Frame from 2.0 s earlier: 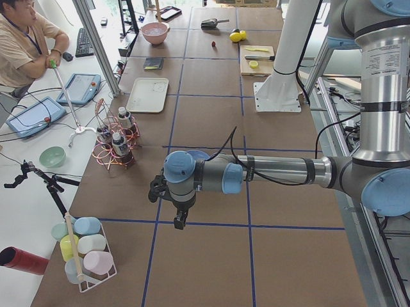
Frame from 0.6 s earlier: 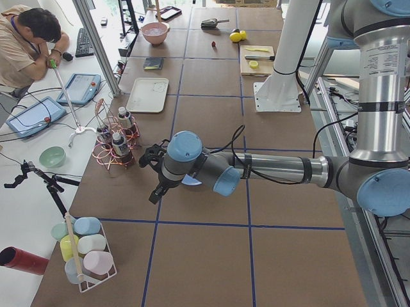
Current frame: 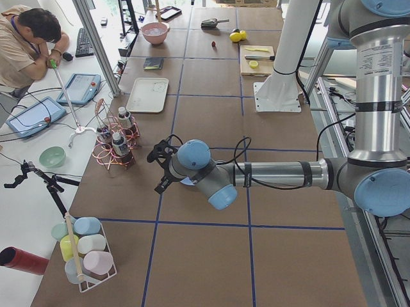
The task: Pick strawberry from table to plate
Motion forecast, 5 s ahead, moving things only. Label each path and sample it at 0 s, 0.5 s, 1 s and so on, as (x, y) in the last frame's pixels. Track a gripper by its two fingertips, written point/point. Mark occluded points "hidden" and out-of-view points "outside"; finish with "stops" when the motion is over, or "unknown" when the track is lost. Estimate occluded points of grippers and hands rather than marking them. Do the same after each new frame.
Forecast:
blue plate: (193, 168) (193, 168) (193, 167) (193, 164) (191, 155) (189, 125) (195, 108) (205, 96) (207, 93) stops
robot's left gripper: (160, 187)/(174, 170) (174, 189)/(181, 173) (185, 186)/(188, 175) (188, 186)/(190, 177) (188, 174)/(188, 173) (186, 140)/(186, 139) (191, 109)/(191, 108) (205, 105)/(205, 104) (207, 105)/(207, 105) (203, 107)/(204, 97) (173, 122)/(181, 109)

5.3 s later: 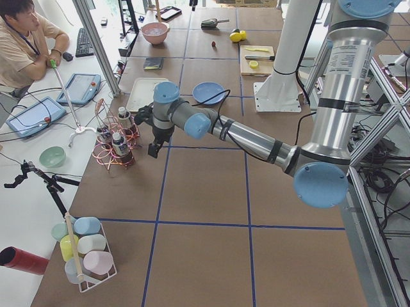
red strawberry: (213, 44) (213, 44) (213, 44) (213, 44) (213, 44) (213, 44) (210, 58) (207, 73) (203, 87) (206, 92) (207, 93)
robot's left gripper: (156, 155)/(167, 141) (162, 219)/(173, 198) (167, 223)/(177, 202) (167, 222)/(177, 200) (167, 222)/(177, 200) (167, 221)/(177, 199) (167, 220)/(177, 199) (167, 220)/(177, 198) (166, 217)/(177, 196) stops
robot's right gripper: (193, 13)/(190, 9) (194, 17)/(192, 13) (201, 32)/(199, 27) (207, 44)/(205, 39) (212, 47)/(210, 42) (214, 48)/(212, 45) (208, 52)/(207, 50) (199, 67)/(199, 65) (201, 88)/(201, 85) (205, 97)/(205, 94) (205, 96)/(205, 92)

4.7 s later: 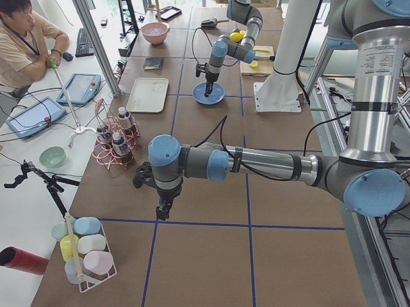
robot's left gripper: (166, 216)/(177, 195) (166, 216)/(177, 195) (167, 215)/(177, 194) (168, 217)/(178, 195) (175, 217)/(184, 195) (180, 217)/(188, 195) (179, 214)/(188, 192) stops
robot's right gripper: (205, 96)/(205, 93) (205, 96)/(205, 92) (206, 94)/(206, 86) (194, 74)/(193, 66) (183, 38)/(180, 31) (191, 12)/(188, 7) (204, 10)/(203, 5) (206, 11)/(205, 7) stops

